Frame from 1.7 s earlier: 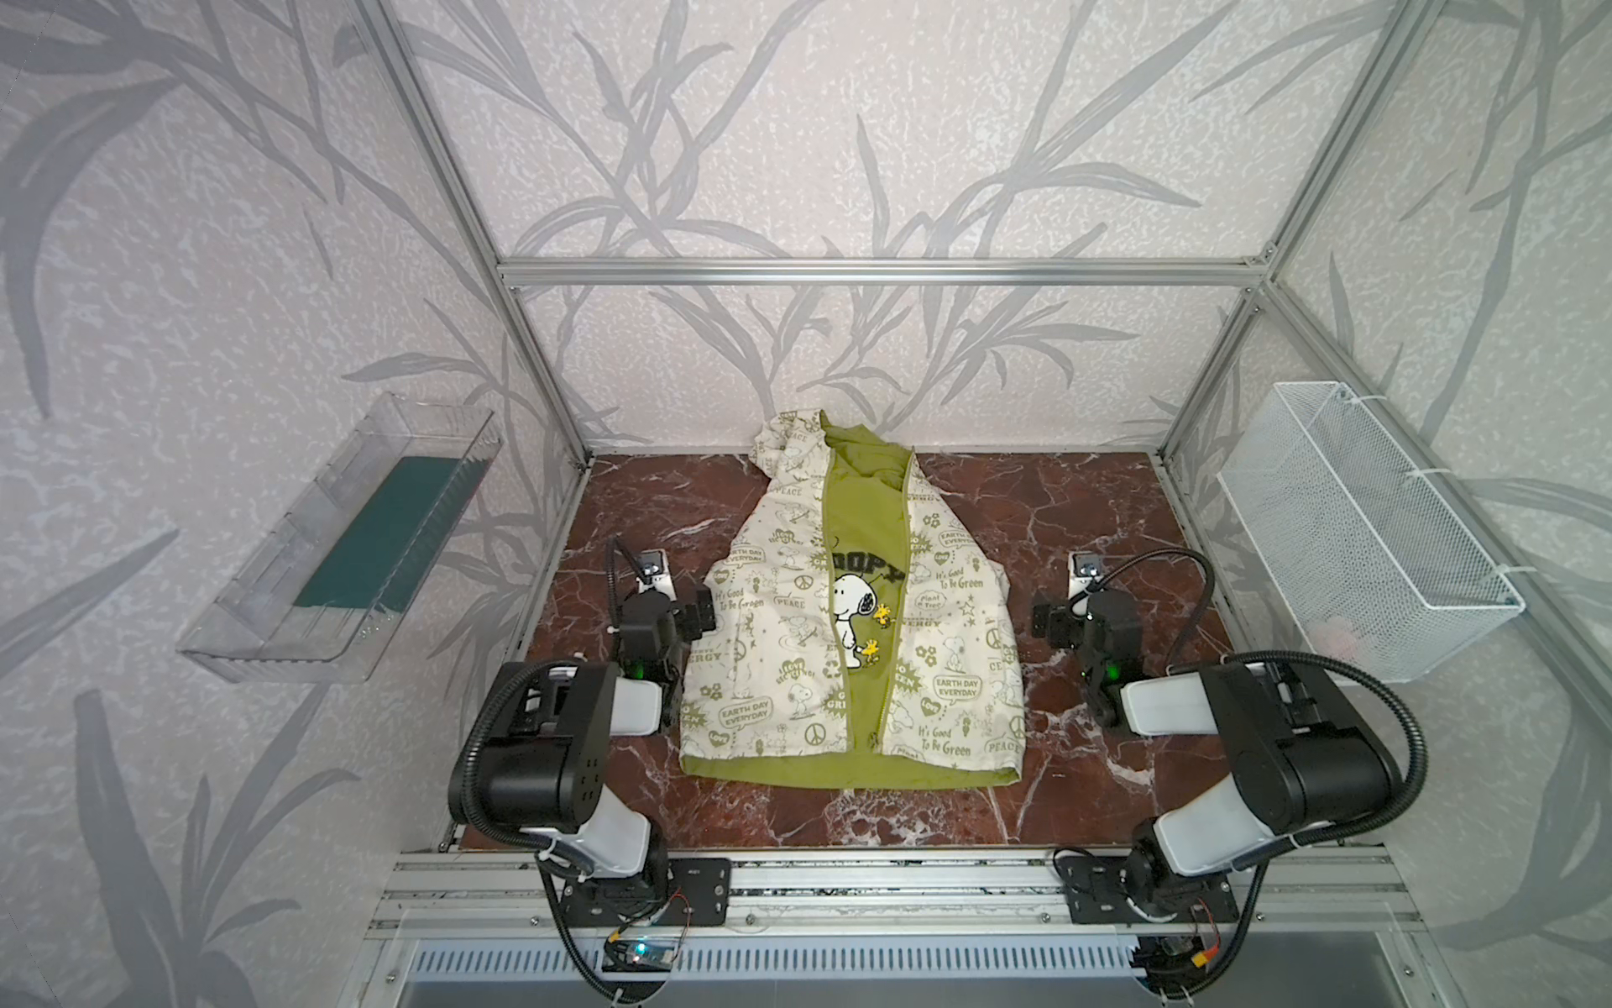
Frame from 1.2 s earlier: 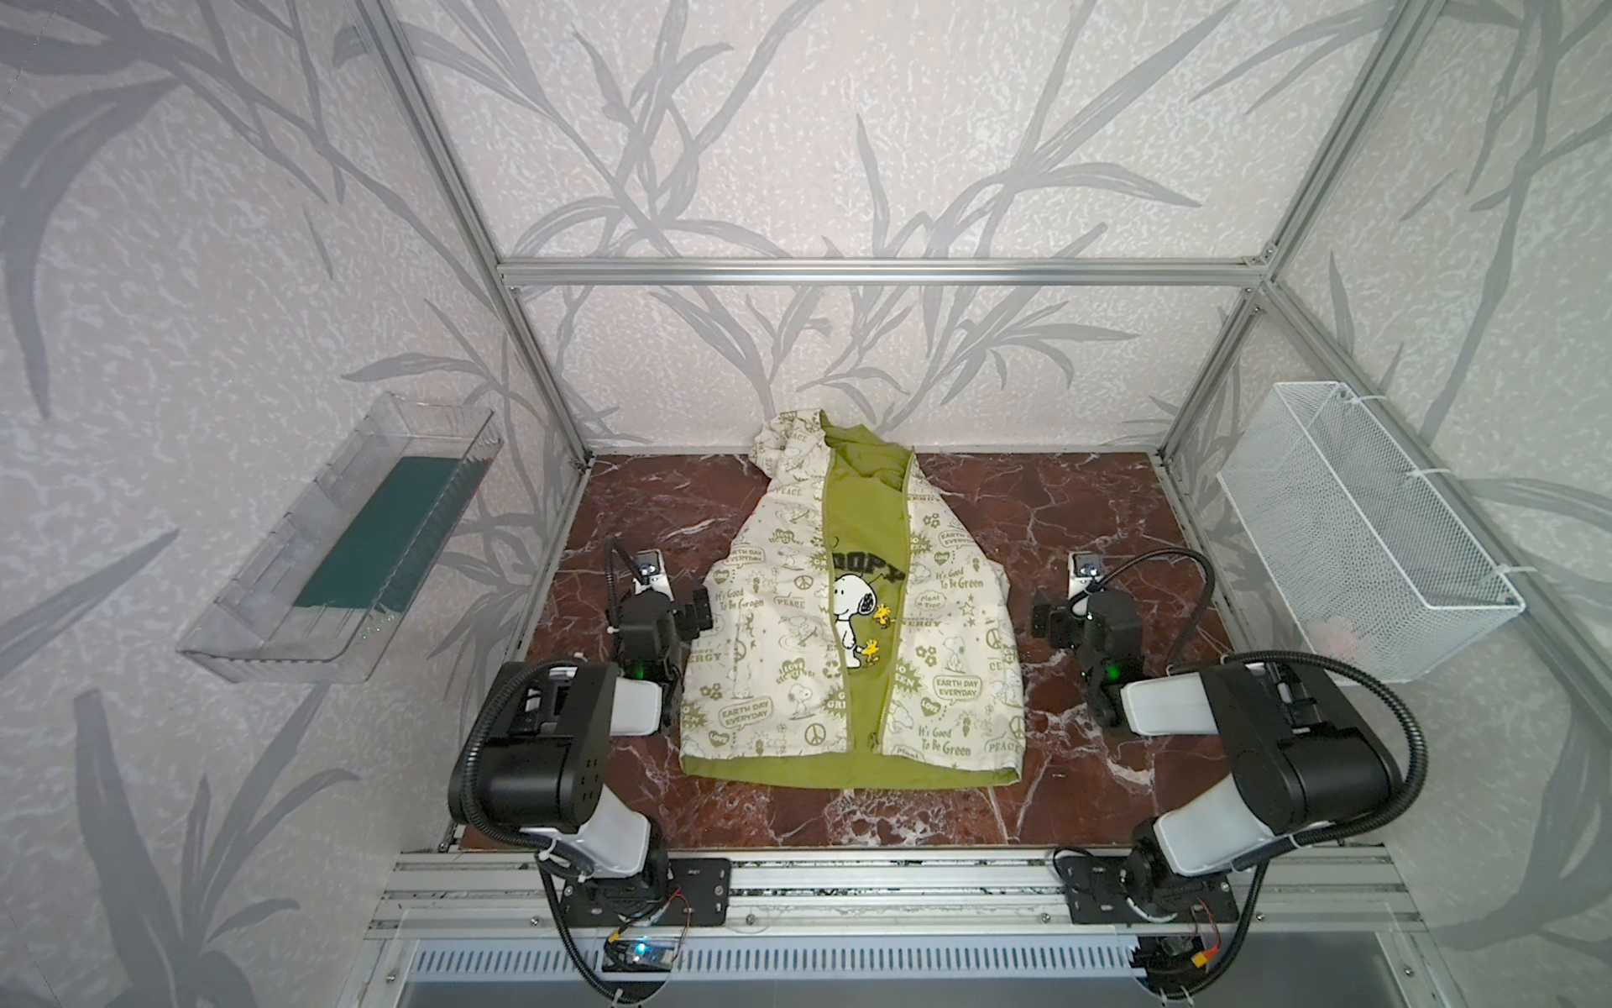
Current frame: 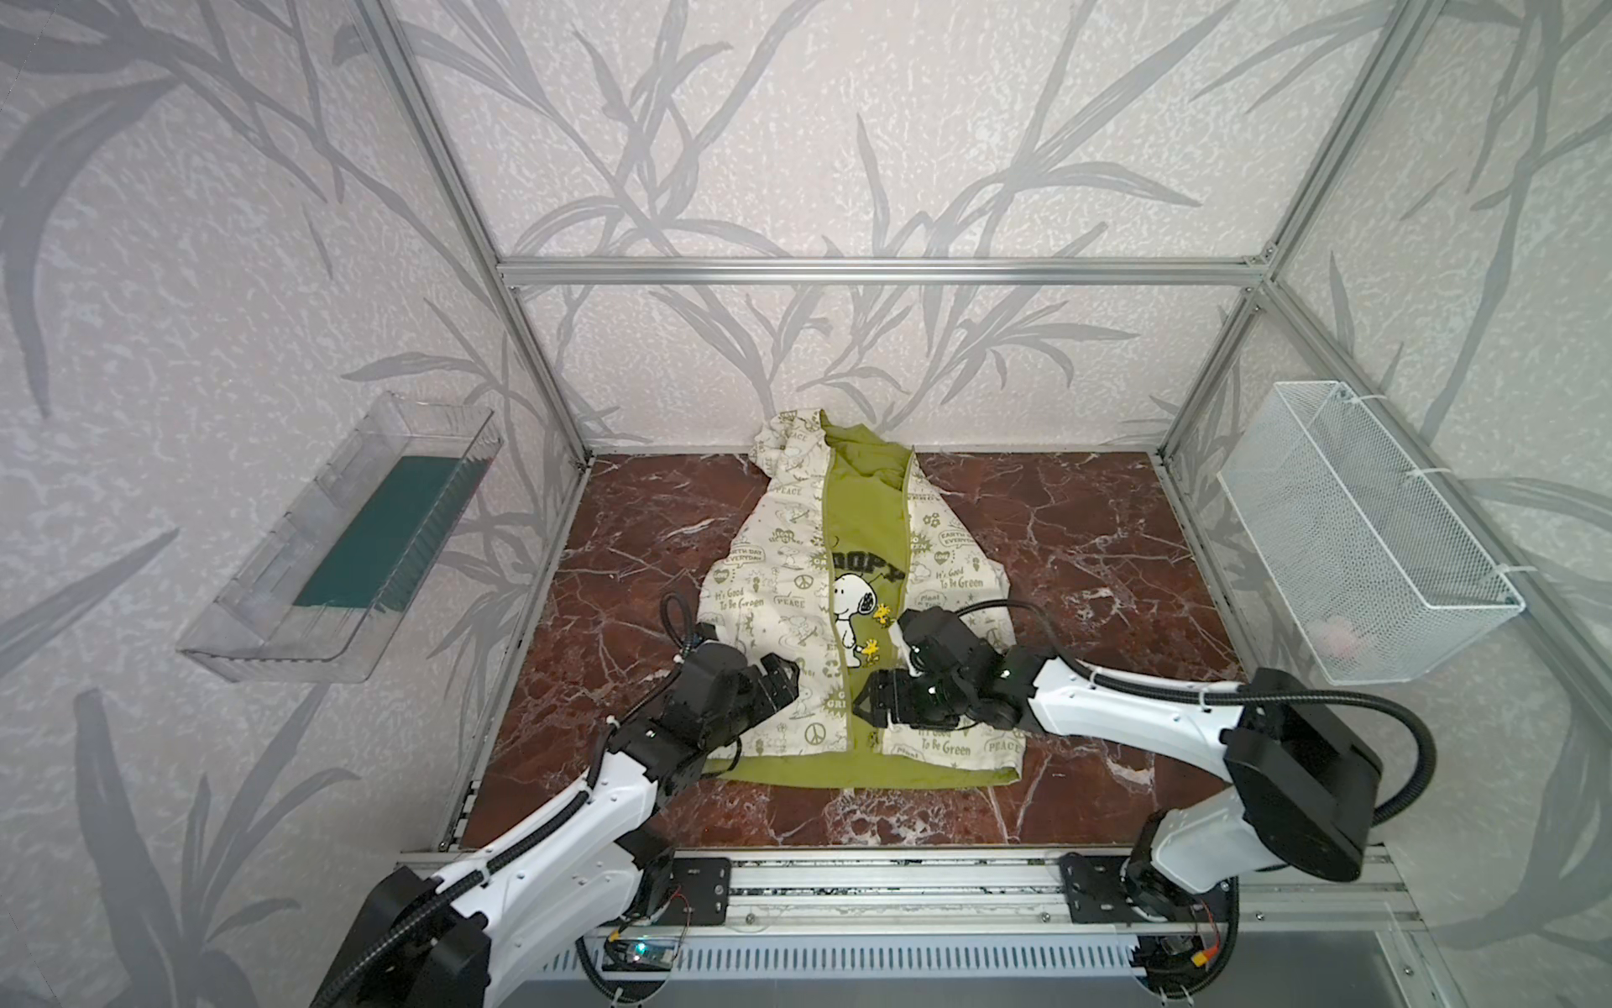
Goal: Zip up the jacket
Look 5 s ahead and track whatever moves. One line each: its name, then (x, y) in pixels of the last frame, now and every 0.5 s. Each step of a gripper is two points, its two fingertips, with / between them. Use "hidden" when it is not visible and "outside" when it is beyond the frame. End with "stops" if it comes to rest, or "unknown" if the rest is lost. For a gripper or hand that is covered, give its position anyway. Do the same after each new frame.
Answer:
robot's left gripper: (749, 697)/(795, 667) (756, 714)/(798, 682) (762, 716)/(801, 682) (764, 720)/(796, 682) (785, 728)/(808, 685) (794, 719)/(812, 677) (796, 709)/(809, 670) (795, 711)/(805, 683) (794, 705)/(795, 701) (787, 729)/(797, 691) (788, 728)/(790, 685)
robot's right gripper: (854, 711)/(897, 715) (823, 728)/(854, 736) (812, 723)/(834, 731) (824, 726)/(827, 728) (815, 709)/(817, 709) (812, 691)/(813, 692) (808, 704)/(808, 705) (798, 704)/(799, 705) stops

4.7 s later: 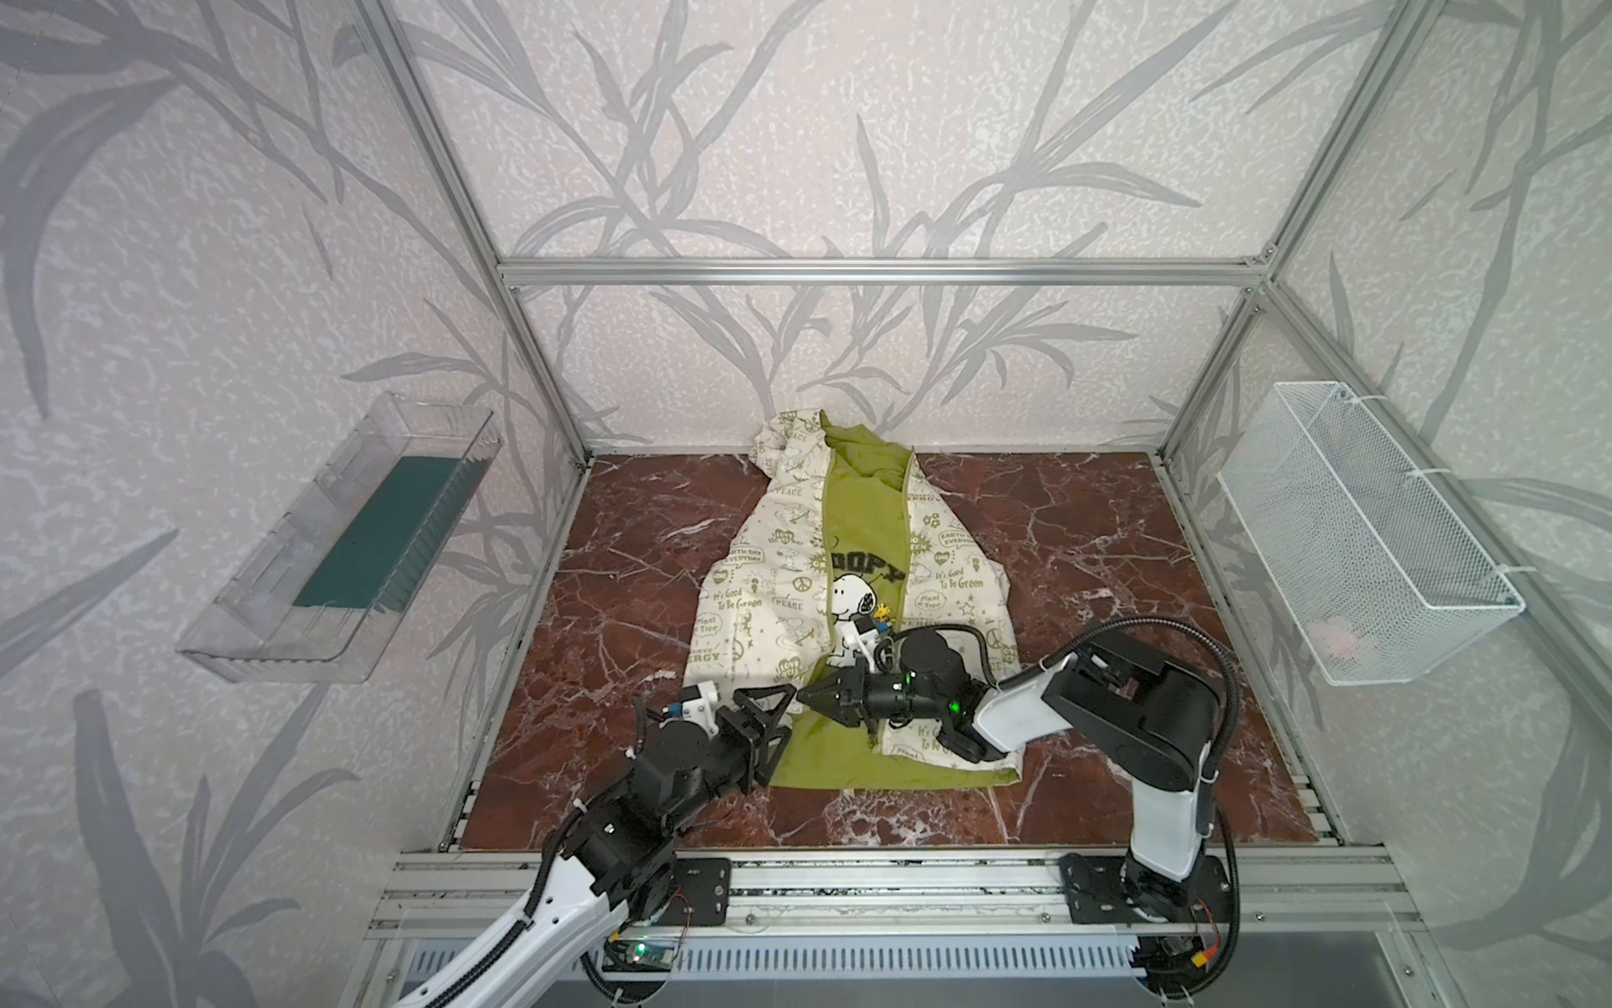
robot's left gripper: (788, 731)/(794, 690) (791, 731)/(794, 686) (789, 721)/(790, 677) (785, 708)/(785, 677) (784, 701)/(784, 694) (784, 699)/(784, 698) (790, 708)/(790, 707) stops
robot's right gripper: (798, 699)/(798, 700) (794, 691)/(795, 692) (795, 687)/(795, 688) (786, 694)/(787, 695) (786, 698)/(787, 699) (800, 701)/(808, 714) (863, 717)/(896, 729) (885, 755)/(924, 754) (882, 750)/(906, 750) (903, 747)/(904, 746) (896, 731)/(897, 731)

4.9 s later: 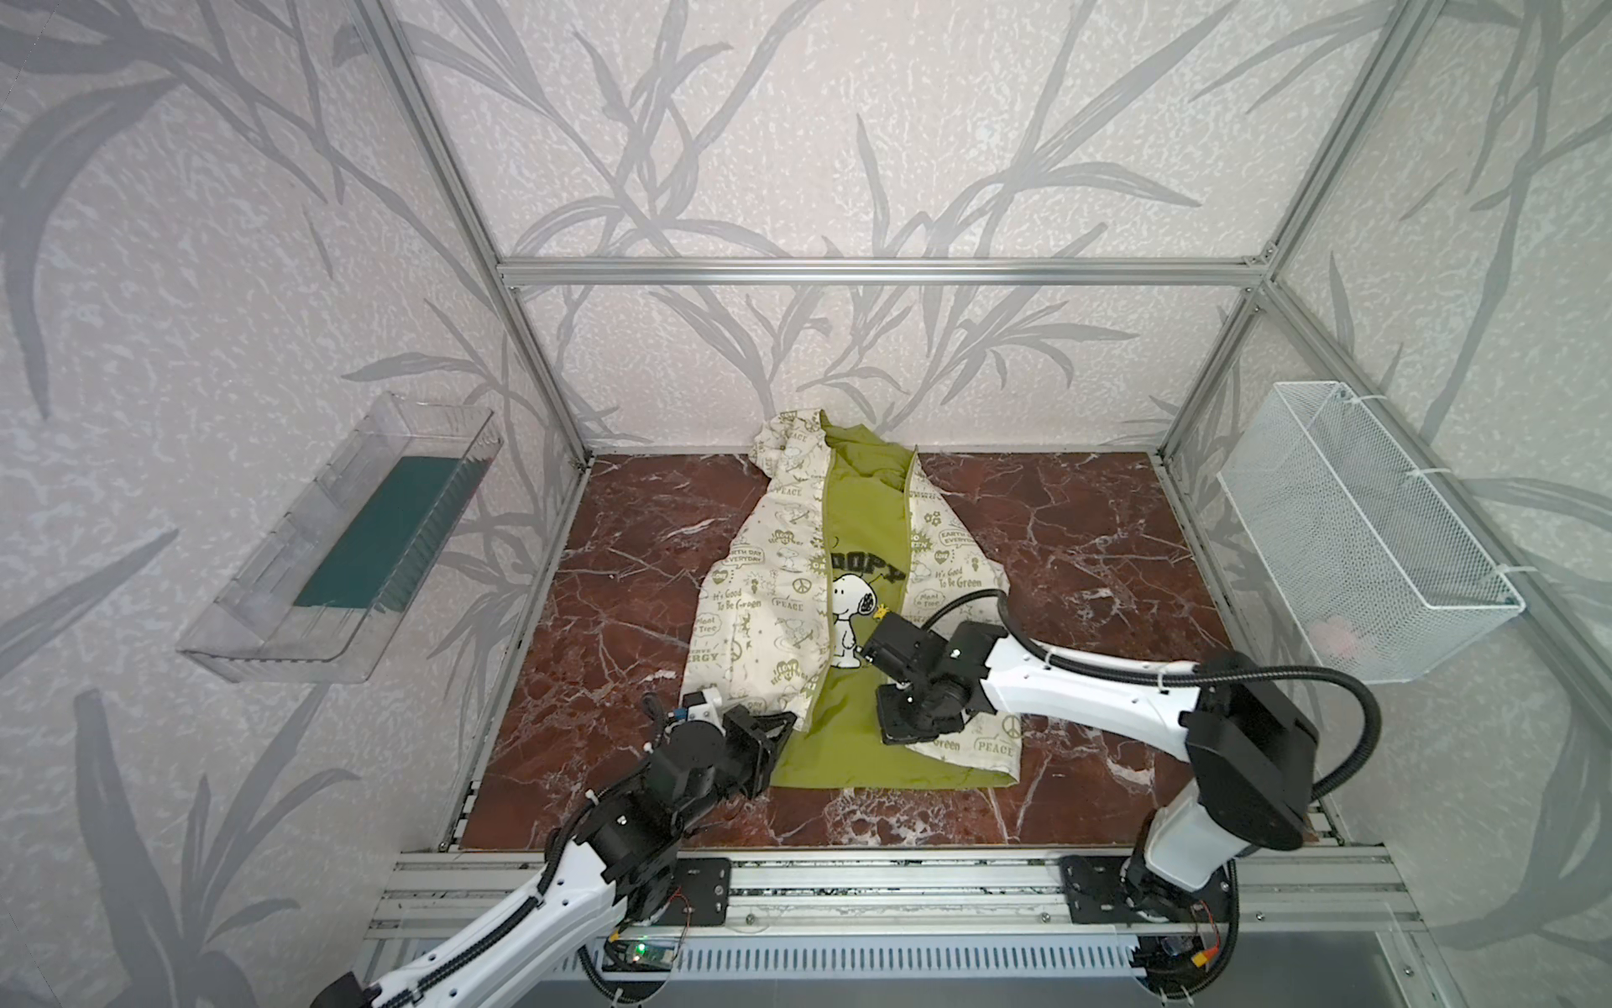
robot's left gripper: (793, 718)/(794, 717) (798, 720)/(798, 719) (798, 718)/(798, 717) (798, 718)/(798, 717) (797, 719)/(798, 717) (797, 719)/(798, 717) (796, 720)/(796, 719) (798, 717)/(799, 715) (850, 640)/(851, 639) (868, 562)/(869, 561) (852, 544)/(852, 544)
robot's right gripper: (897, 732)/(898, 732) (893, 735)/(897, 735) (882, 734)/(895, 734) (868, 738)/(886, 737) (880, 743)/(901, 738) (866, 750)/(890, 744) (879, 741)/(887, 739) (889, 723)/(890, 723) (904, 670)/(905, 670) (926, 605)/(926, 604) (955, 606)/(956, 605)

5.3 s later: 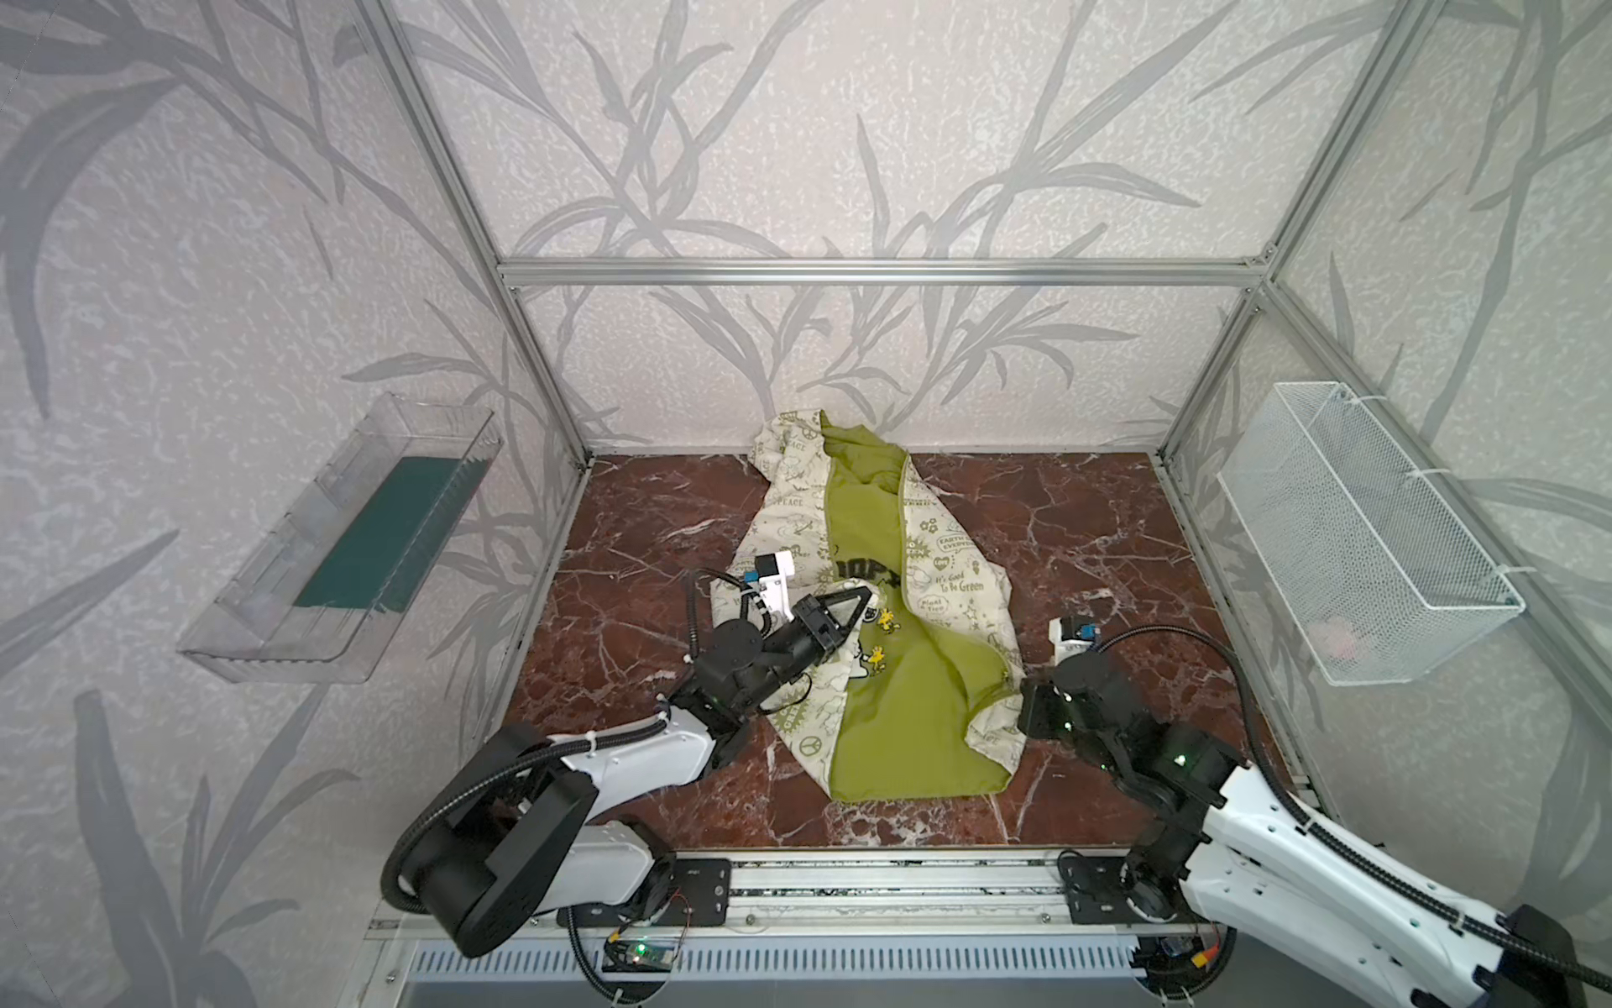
robot's left gripper: (868, 592)/(868, 591) (879, 610)/(879, 609) (883, 613)/(884, 612) (885, 613)/(885, 612) (885, 613)/(886, 612) (887, 612)/(887, 611) (878, 554)/(878, 554) (868, 487)/(868, 486) (854, 477)/(854, 478) (843, 501)/(844, 503) (862, 511)/(863, 514)
robot's right gripper: (1024, 683)/(1025, 683) (1002, 714)/(1002, 714) (985, 720)/(1003, 722) (968, 715)/(989, 714) (969, 716)/(989, 714) (970, 711)/(970, 711) (934, 636)/(934, 635) (924, 540)/(924, 539) (927, 542)/(928, 540) (906, 561)/(907, 559) (910, 555)/(911, 554)

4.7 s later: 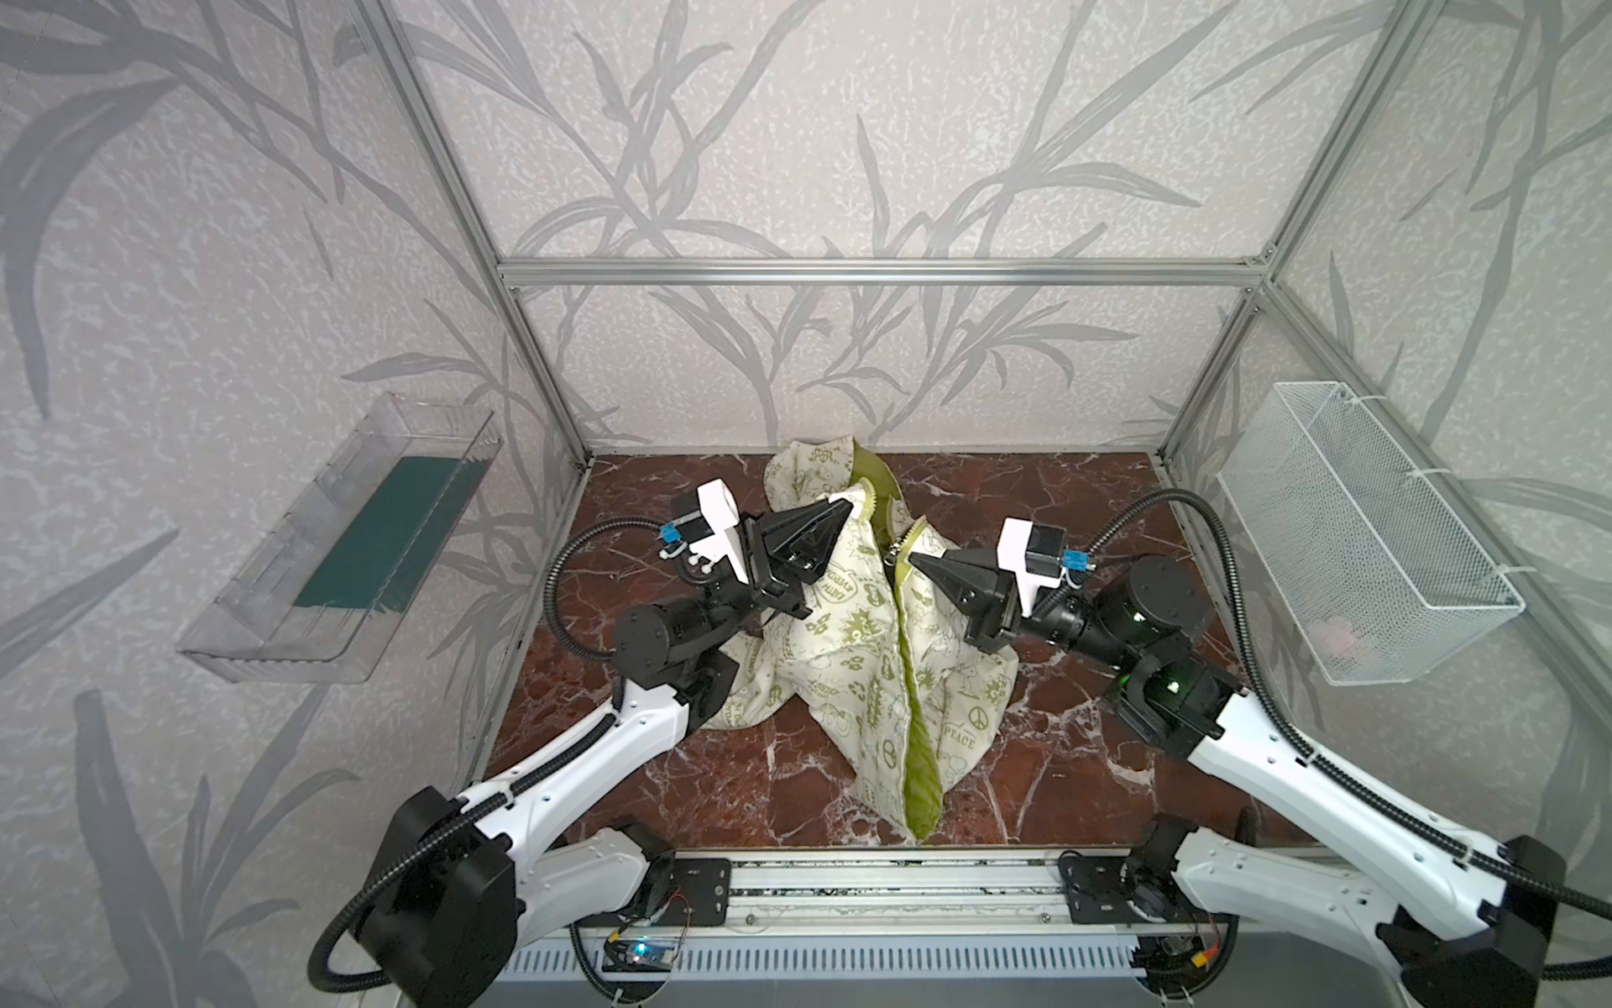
robot's left gripper: (845, 501)/(846, 503) (861, 509)/(862, 511) (861, 464)/(862, 466) (863, 453)/(864, 456) (850, 441)/(851, 444) (843, 440)/(844, 444) (856, 444)/(858, 447) stops
robot's right gripper: (910, 555)/(911, 554) (914, 549)/(914, 548) (930, 525)/(931, 524) (945, 508)/(946, 506) (925, 492)/(925, 491) (918, 491)/(919, 489) stops

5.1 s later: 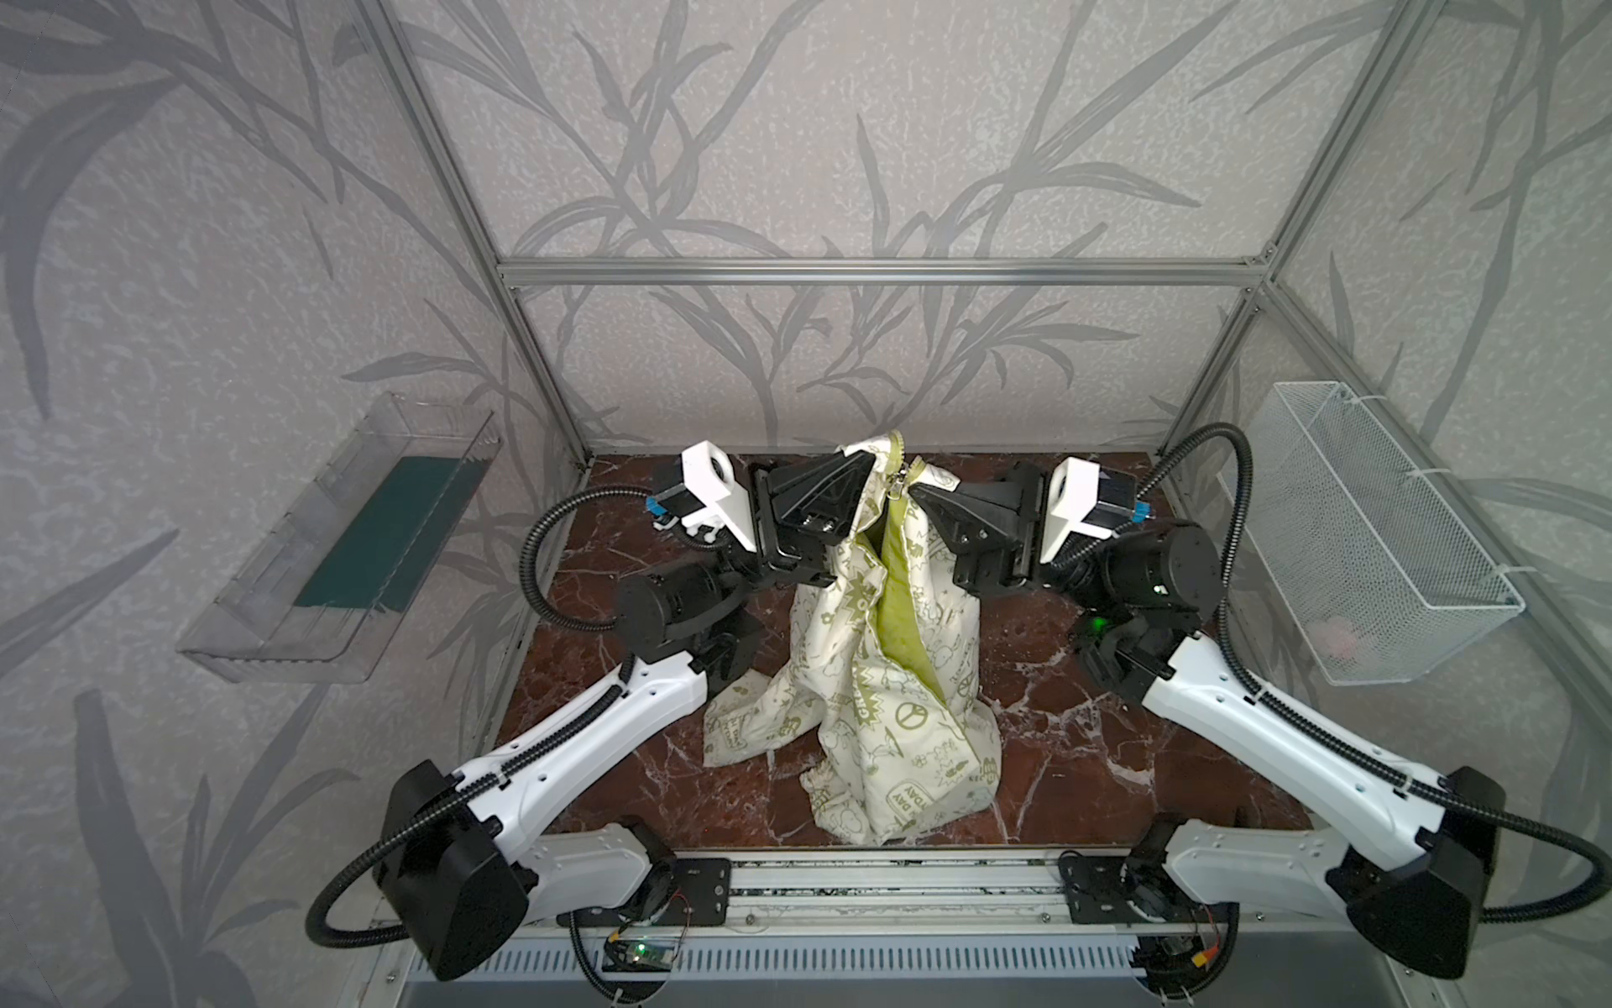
cream and green printed jacket: (874, 663) (876, 665) (876, 668) (876, 674) (876, 677) (876, 671) (876, 660) (882, 612) (888, 582) stops
robot's left gripper: (866, 452)/(866, 455) (866, 455)/(866, 458) (863, 459)/(864, 462) (864, 467)/(865, 470) (865, 478)/(866, 480) (866, 488)/(867, 490) (879, 465)/(880, 467) (881, 352)/(882, 354) (897, 501)/(898, 503) (915, 632)/(916, 633) (925, 651)/(926, 652)
robot's right gripper: (914, 484)/(914, 482) (916, 479)/(916, 477) (914, 481)/(914, 480) (916, 486)/(917, 484) (915, 491)/(916, 489) (920, 489)/(920, 488) (923, 458)/(924, 457) (932, 357)/(932, 356) (933, 494)/(934, 493) (951, 629)/(952, 629) (985, 645)/(1000, 633)

